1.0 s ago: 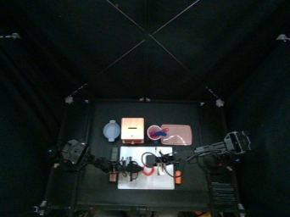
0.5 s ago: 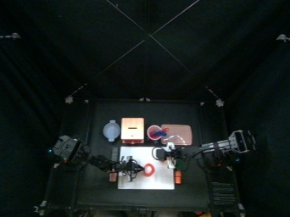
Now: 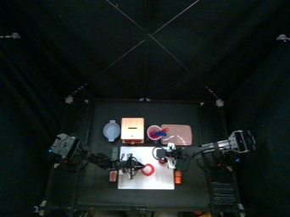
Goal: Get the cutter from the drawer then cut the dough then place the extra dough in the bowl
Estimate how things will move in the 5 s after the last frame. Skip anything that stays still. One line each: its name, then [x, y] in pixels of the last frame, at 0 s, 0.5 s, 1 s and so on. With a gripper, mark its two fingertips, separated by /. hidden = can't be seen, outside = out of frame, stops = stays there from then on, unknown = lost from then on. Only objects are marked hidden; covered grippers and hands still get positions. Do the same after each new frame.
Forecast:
red dough ring: [148, 170] [148, 170] [148, 170] [148, 170] [148, 170] [148, 170] [148, 170] [148, 169] [147, 159] [136, 136] [116, 122]
left gripper: [145, 167]/[145, 166] [146, 164]/[146, 163] [144, 170]/[144, 166] [141, 171]/[143, 165] [142, 171]/[144, 164] [142, 171]/[144, 165] [142, 171]/[144, 165] [143, 169]/[143, 167] [147, 158]/[147, 156] [136, 134]/[136, 132] [115, 121]/[114, 119]

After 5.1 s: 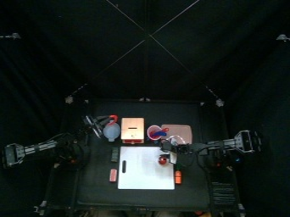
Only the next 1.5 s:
red dough ring: [112, 120] [112, 124] [112, 128] [111, 132]
left gripper: [111, 119]/[109, 116] [111, 122]/[110, 120] [111, 126]/[110, 124] [111, 130]/[110, 127]

